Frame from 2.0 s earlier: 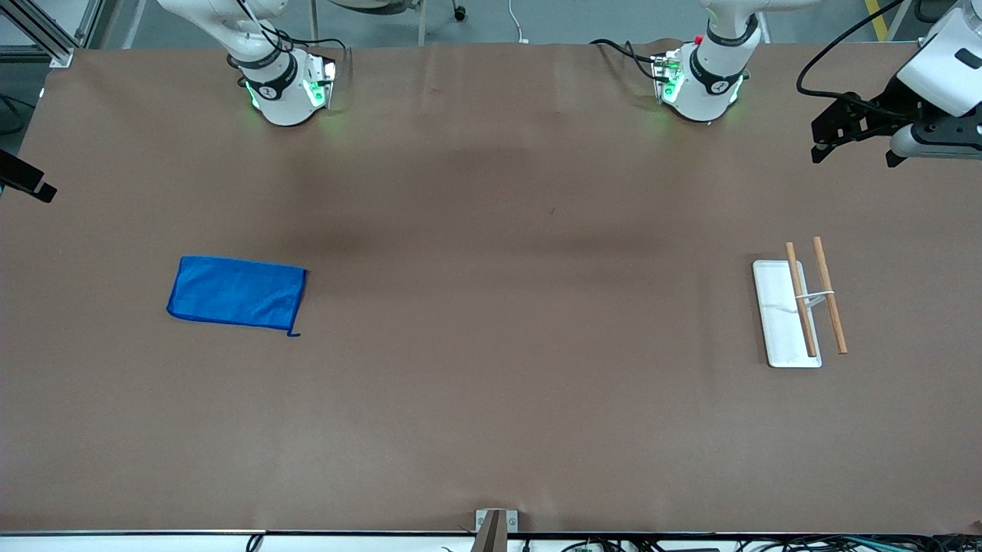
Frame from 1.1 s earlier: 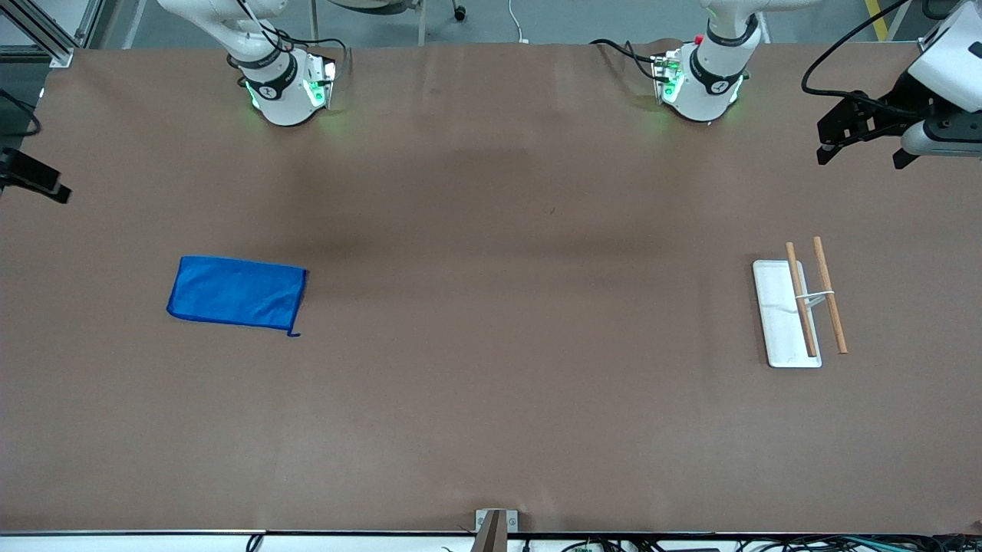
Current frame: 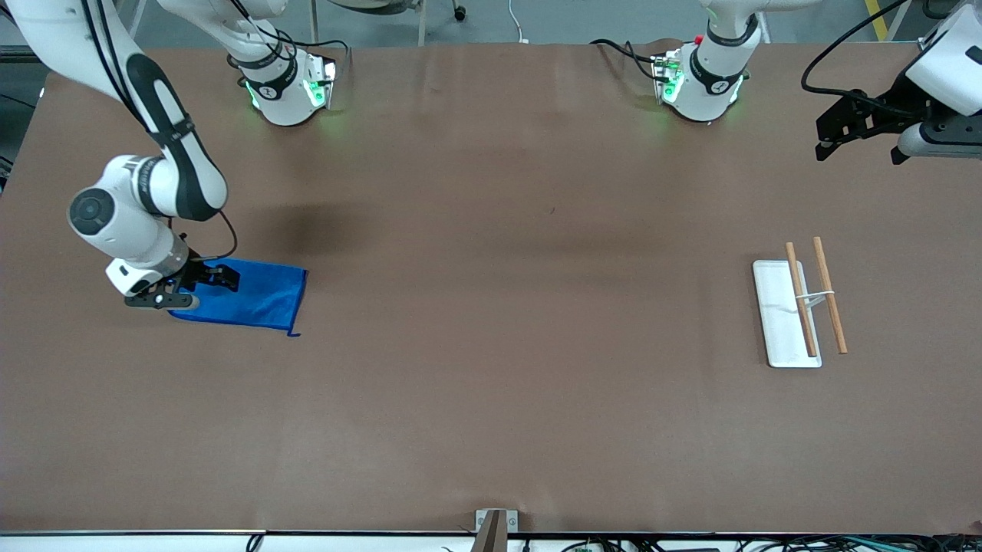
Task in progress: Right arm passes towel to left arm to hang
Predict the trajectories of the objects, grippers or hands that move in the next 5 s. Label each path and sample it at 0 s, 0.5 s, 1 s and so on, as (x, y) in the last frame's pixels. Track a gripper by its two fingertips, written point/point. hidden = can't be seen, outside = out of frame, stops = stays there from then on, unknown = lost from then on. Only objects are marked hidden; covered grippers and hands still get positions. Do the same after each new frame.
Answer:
blue towel: (236, 291) (238, 293) (241, 294) (241, 290) (277, 285) (332, 279) (407, 264) (508, 232) (564, 205) (576, 199) (592, 202)
robot's left gripper: (820, 156)/(889, 160) (818, 159)/(886, 163) (818, 159)/(887, 163) (817, 162)/(886, 166) (793, 184)/(855, 191) (803, 214)/(842, 221) (725, 253)/(732, 258) (660, 236)/(649, 241) (605, 243)/(587, 238) (598, 239)/(578, 233) (615, 221)/(598, 219)
robot's right gripper: (191, 286)/(231, 287) (206, 288)/(241, 288) (215, 290)/(237, 290) (222, 282)/(224, 282) (196, 273)/(198, 273) (269, 269)/(272, 269) (399, 255)/(400, 254) (507, 225)/(508, 224) (559, 193)/(560, 192) (571, 188)/(571, 187) (581, 189)/(581, 188)

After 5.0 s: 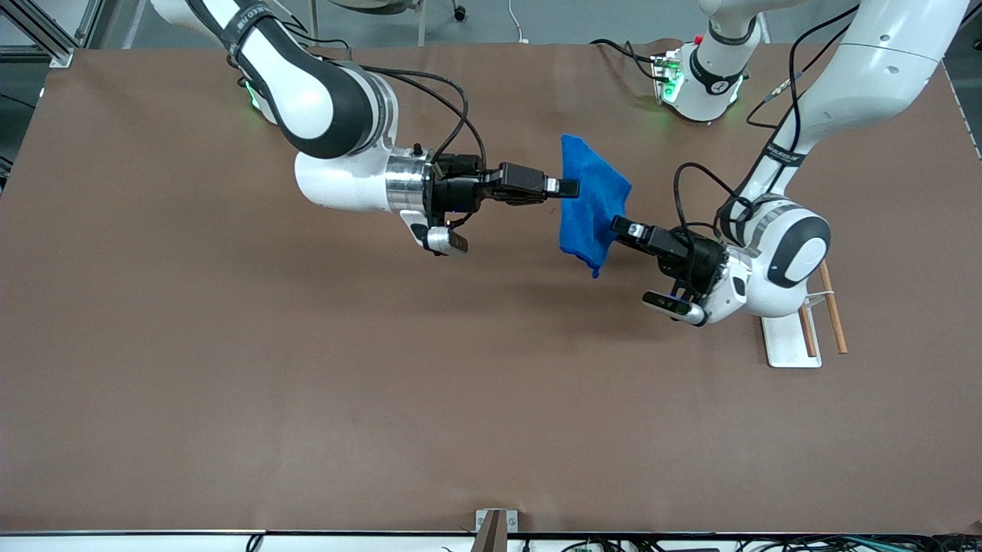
blue towel: (592, 202) (603, 199) (624, 215) (648, 233) (685, 264) (723, 297) (757, 315) (778, 307) (796, 302) (811, 300) (825, 297)
robot's left gripper: (615, 221)/(598, 219) (621, 215)/(620, 215) (628, 205)/(628, 204) (656, 207)/(655, 207) (706, 246)/(706, 245) (749, 279)/(749, 278) (796, 289)/(797, 288) (814, 283)/(815, 282) (834, 280)/(835, 279) (867, 274)/(868, 273) (882, 281)/(883, 281)
robot's right gripper: (581, 189)/(581, 188) (586, 187)/(586, 186) (562, 219)/(564, 212) (463, 282)/(472, 271) (337, 309)/(353, 300) (251, 316)/(280, 311) (155, 303)/(202, 309) (41, 275)/(105, 286) outside/(43, 244) (5, 223)/(68, 238) (8, 218)/(69, 233)

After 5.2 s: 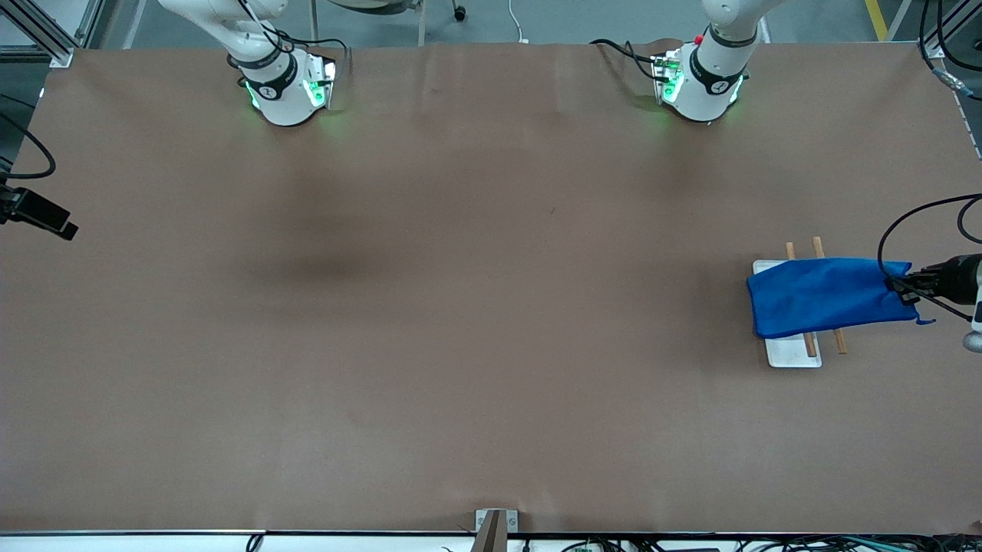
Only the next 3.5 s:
blue towel: (832, 296) (834, 295) (820, 297) (796, 299) stops
robot's left gripper: (889, 285)/(890, 284) (897, 287)/(898, 286) (890, 291)/(897, 287) (893, 304)/(929, 288) (909, 300)/(961, 285) (899, 249)/(964, 238) (890, 203)/(960, 196) (837, 179)/(908, 179)
robot's right gripper: (8, 217)/(70, 233) outside/(61, 225) outside/(45, 212) outside/(47, 212) outside/(45, 212) outside/(46, 213) outside/(36, 191) outside/(41, 189)

